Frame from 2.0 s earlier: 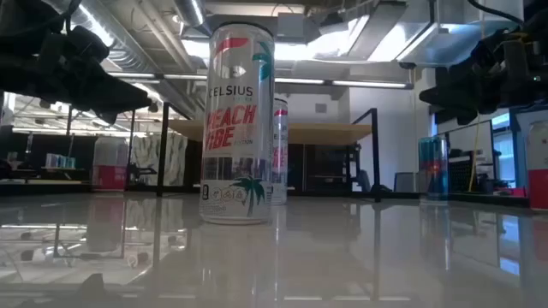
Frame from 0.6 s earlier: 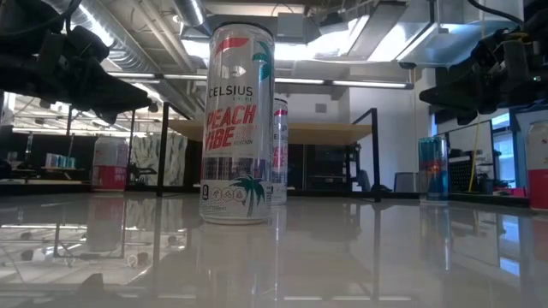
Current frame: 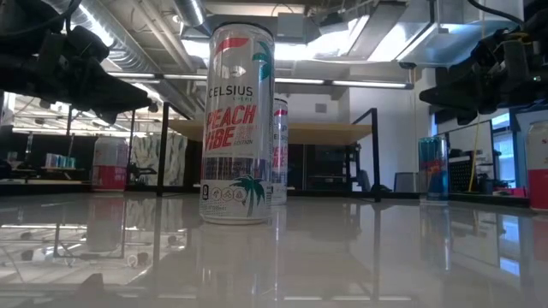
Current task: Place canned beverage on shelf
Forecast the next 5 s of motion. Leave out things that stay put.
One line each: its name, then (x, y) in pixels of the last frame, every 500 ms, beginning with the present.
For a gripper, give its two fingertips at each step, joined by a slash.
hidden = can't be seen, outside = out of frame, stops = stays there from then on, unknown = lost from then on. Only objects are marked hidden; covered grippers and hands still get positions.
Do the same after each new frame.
blue and silver Red Bull can: (433, 169) (433, 169) (433, 169) (433, 169) (433, 169) (433, 169) (433, 169) (433, 169) (433, 169) (431, 169) (420, 119)
robot's left gripper: (151, 103)/(147, 97) (156, 68)/(153, 62) (146, 18)/(145, 14) (142, 9)/(142, 7) (143, 11)/(143, 8) (144, 12)/(143, 9) stops
robot's right gripper: (420, 100)/(419, 101) (419, 91)/(419, 92) (419, 69)/(419, 70) (423, 57)/(424, 57) (411, 72)/(426, 67) (420, 102)/(436, 94) (415, 126)/(433, 122) (419, 139)/(437, 135) (424, 156)/(440, 150) (424, 154)/(434, 151) (412, 103)/(422, 101)

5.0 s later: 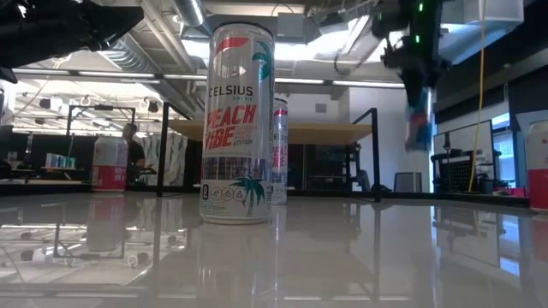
blue and silver Red Bull can: (420, 119) (373, 78) (340, 89) (340, 104) stops
robot's left gripper: (145, 15)/(144, 12) (146, 18)/(146, 15) (146, 18)/(146, 15) (147, 20)/(146, 17) (147, 20)/(147, 17) (147, 20)/(147, 17) (146, 15)/(143, 12) (157, 38)/(156, 35) (185, 64)/(185, 60) (205, 77)/(202, 73) (218, 58)/(213, 52)
robot's right gripper: (412, 103)/(422, 101) (371, 43)/(382, 47) (334, 75)/(344, 77) (339, 91)/(348, 93) (337, 92)/(349, 94) (341, 78)/(352, 80) (340, 21)/(348, 28) (326, 38)/(331, 44) (297, 68)/(297, 79) (282, 61)/(281, 73) (272, 43)/(267, 58)

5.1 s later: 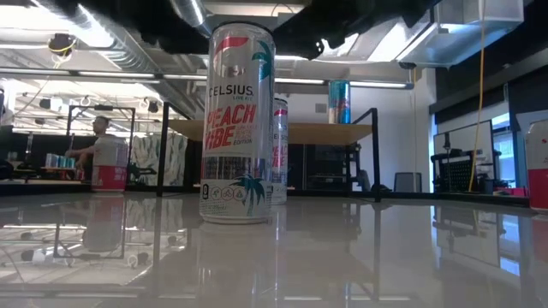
blue and silver Red Bull can: hidden hidden hidden hidden hidden hidden hidden hidden (19, 94) (99, 82) (201, 74)
robot's left gripper: (214, 52)/(209, 44) (190, 24)/(185, 6) (186, 35)/(177, 5) (142, 47)/(123, 3) (53, 84)/(44, 71) (26, 79)/(9, 59) outside outside outside (98, 60)/(91, 42) (206, 62)/(204, 45)
robot's right gripper: (273, 38)/(266, 53) outside/(268, 23) outside/(272, 16) outside/(276, 23) outside/(276, 22) outside/(275, 30) outside/(274, 29) outside/(274, 29) (293, 8)/(283, 41) (333, 59)/(325, 80) (375, 88)/(363, 102)

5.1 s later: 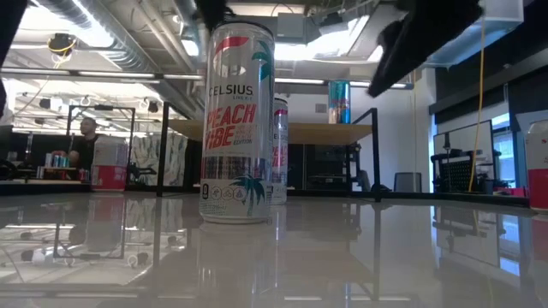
blue and silver Red Bull can: (222, 73) (279, 107) (302, 128) (307, 138) (307, 147) (307, 147) (307, 147) (307, 147) (307, 147) (302, 148) (328, 104)
robot's left gripper: (220, 63)/(219, 46) (269, 91)/(272, 76) (288, 110)/(289, 95) (303, 108)/(306, 89) (310, 108)/(315, 82) (241, 51)/(235, 30) (170, 2)/outside (194, 27)/(183, 17) (194, 24)/(176, 6) (198, 23)/(181, 8) (203, 27)/(191, 11)
robot's right gripper: (389, 81)/(375, 95) (435, 74)/(413, 85) (454, 63)/(426, 77) (453, 63)/(426, 77) (449, 63)/(424, 77) (427, 57)/(412, 71) (352, 31)/(356, 53) (298, 67)/(302, 78) (297, 92)/(301, 99) (291, 113)/(296, 115) (316, 55)/(317, 61)

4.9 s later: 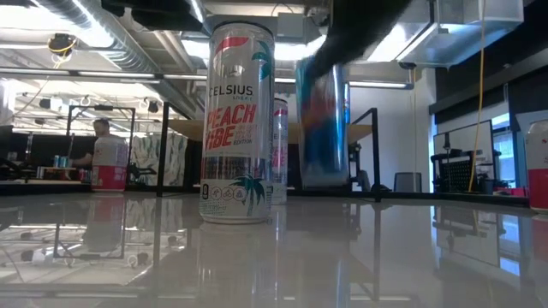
blue and silver Red Bull can: (322, 122) (350, 31) (351, 66) (347, 91) (347, 97) stops
robot's left gripper: (203, 27)/(191, 12) (203, 27)/(191, 10) (203, 27)/(191, 10) (203, 27)/(191, 10) (203, 27)/(191, 11) (203, 27)/(191, 11) (203, 27)/(191, 11) (203, 27)/(190, 9) (211, 46)/(205, 36) (225, 87)/(229, 86) (235, 119)/(235, 115)
robot's right gripper: (308, 76)/(310, 80) outside/(349, 8) (345, 41)/(349, 48) (338, 69)/(342, 74) (339, 74)/(341, 79) (339, 71)/(344, 76) (332, 30)/(333, 46) (297, 26)/(299, 47) (273, 90)/(281, 98) (277, 96)/(284, 104) (302, 133)/(305, 131)

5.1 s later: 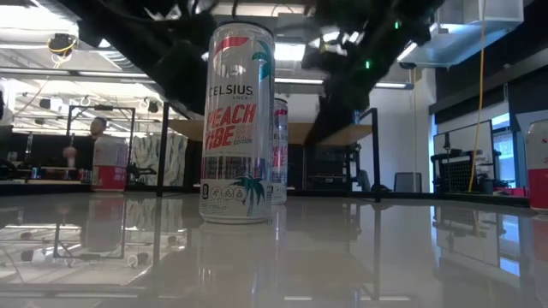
robot's left gripper: (236, 124)/(238, 121) (245, 142)/(251, 143) (241, 140)/(252, 143) (241, 140)/(252, 143) (238, 139)/(250, 143) (230, 142)/(239, 147) (225, 113)/(229, 112) (226, 112)/(230, 111) (235, 103)/(238, 98) (246, 87)/(252, 77) (263, 89)/(267, 75)
robot's right gripper: (305, 147)/(309, 141) (287, 146)/(296, 136) (280, 138)/(283, 137) (281, 137)/(285, 139) (286, 138)/(289, 143) (290, 84)/(295, 97) (266, 86)/(277, 96) (260, 114)/(270, 121) (261, 114)/(266, 119) (256, 99)/(258, 108) (263, 87)/(265, 100)

